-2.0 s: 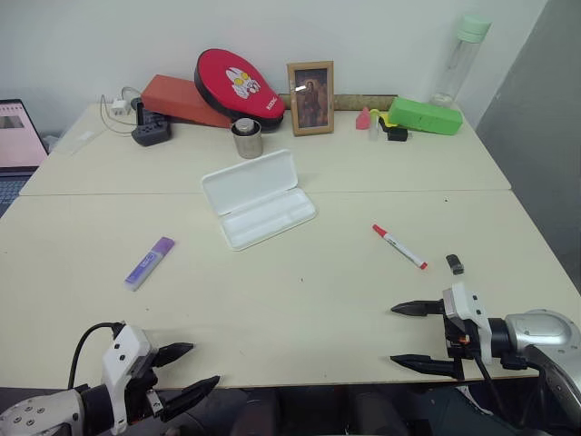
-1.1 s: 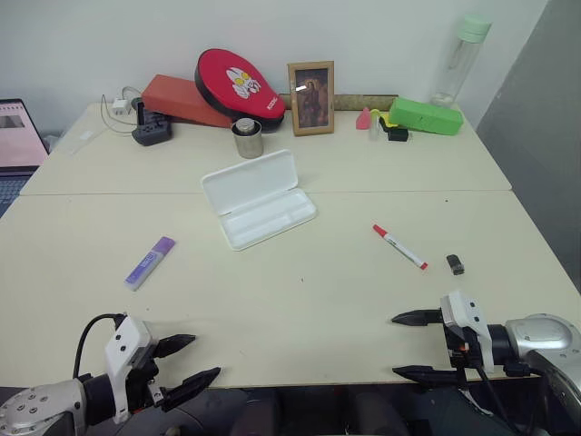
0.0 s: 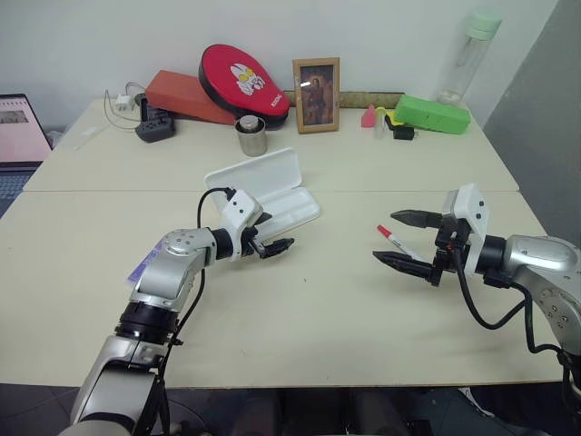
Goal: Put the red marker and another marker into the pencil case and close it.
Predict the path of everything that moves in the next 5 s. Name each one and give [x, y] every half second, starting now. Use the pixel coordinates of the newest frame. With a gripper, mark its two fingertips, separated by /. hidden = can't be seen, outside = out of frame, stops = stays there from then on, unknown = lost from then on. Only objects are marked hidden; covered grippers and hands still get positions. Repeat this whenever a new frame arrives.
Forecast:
white plastic pencil case: [262, 198] [262, 198] [261, 202] [275, 226] [290, 251] [290, 252] [289, 252] [287, 252] stops
red and white marker: [404, 248] [404, 248] [404, 248] [404, 248] [404, 248] [404, 248] [404, 248] [401, 247] [391, 247] [337, 252] [282, 257]
left gripper: [272, 215]/[294, 240] [278, 225]/[292, 241] [282, 231]/[287, 237] [287, 258]/[291, 264] [294, 287]/[297, 297] [300, 280]/[303, 304] [320, 241]/[334, 285] [333, 213]/[355, 254] [322, 216]/[345, 257] [267, 236]/[292, 273] [212, 257]/[239, 289]
right gripper: [390, 215]/[372, 253] [390, 213]/[372, 249] [389, 210]/[371, 247] [391, 218]/[375, 259] [394, 231]/[381, 274] [397, 228]/[383, 269] [411, 222]/[389, 248] [411, 240]/[394, 255] [397, 246]/[391, 252] [344, 249]/[341, 257] [291, 252]/[291, 261]

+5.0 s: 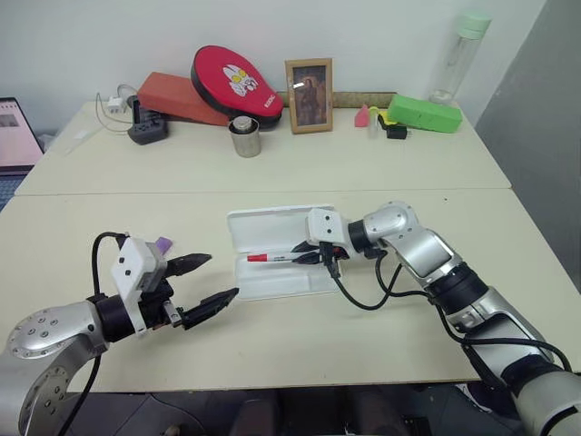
red and white marker: [282, 257] [281, 261] [281, 260] [282, 269] [282, 269] [282, 269] [282, 269] [282, 269] [282, 269] [282, 273] [281, 279]
purple highlighter marker: [146, 264] [146, 264] [146, 264] [146, 264] [146, 264] [195, 271] [253, 279] [272, 282] [274, 280] [272, 286] [273, 294]
left gripper: [212, 257]/[239, 289] [197, 252]/[227, 281] [175, 247]/[209, 271] [115, 253]/[153, 263] [139, 262]/[167, 271] [190, 267]/[206, 279] [251, 272]/[258, 290] [272, 275]/[275, 293] [274, 272]/[276, 290] [271, 270]/[274, 295] [281, 260]/[286, 298]
right gripper: [291, 252]/[291, 261] [274, 243]/[278, 271] [256, 226]/[264, 278] [265, 220]/[270, 273] [269, 213]/[270, 268] [301, 217]/[299, 266] [341, 221]/[335, 265] [359, 222]/[349, 265] [361, 223]/[350, 265] [361, 222]/[350, 264] [383, 223]/[367, 261]

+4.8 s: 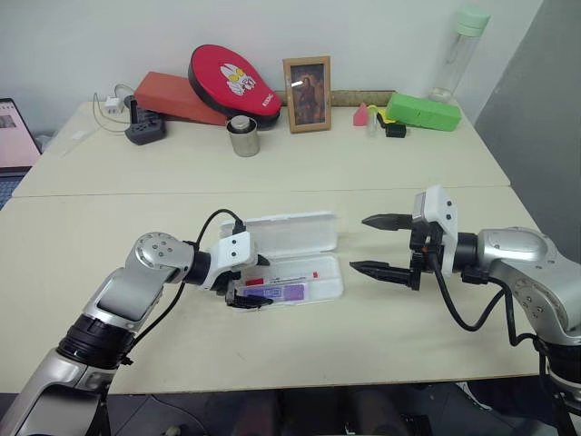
small black eraser: hidden hidden [455, 263] [455, 263] [452, 264] [360, 253] [338, 275] [327, 288] stops
left gripper: [270, 264]/[273, 301] [298, 254]/[304, 295] [326, 243]/[335, 289] [344, 224]/[357, 272] [344, 222]/[357, 269] [269, 244]/[280, 286] [251, 252]/[265, 295] [244, 253]/[259, 296] [229, 230]/[249, 271] [212, 213]/[238, 250] [200, 208]/[229, 241]
right gripper: [361, 222]/[350, 263] [416, 226]/[394, 257] [470, 231]/[439, 250] [459, 253]/[438, 267] [447, 257]/[443, 264] [350, 252]/[355, 260] [328, 272]/[328, 279] [318, 270]/[318, 296] [313, 205]/[310, 246] [309, 177]/[305, 209] [307, 196]/[306, 209]

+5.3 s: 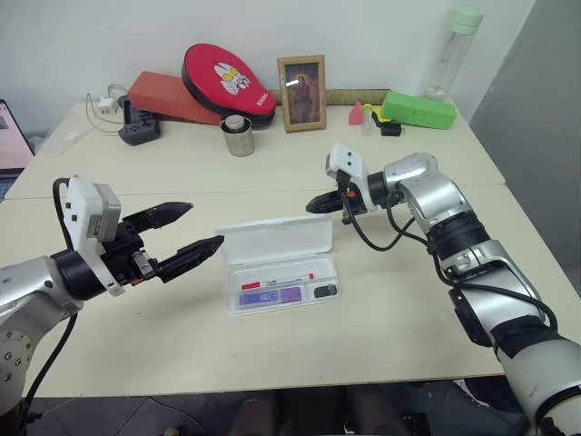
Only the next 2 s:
white plastic pencil case: [279, 264] [279, 276] [280, 285] stops
left gripper: [193, 205]/[224, 236] [210, 227]/[235, 263] [228, 249]/[246, 291] [218, 243]/[238, 282] [158, 214]/[192, 233]
right gripper: [306, 207]/[306, 210] [307, 243]/[306, 247] [306, 273]/[306, 277] [318, 259]/[316, 265] [368, 202]/[362, 215]

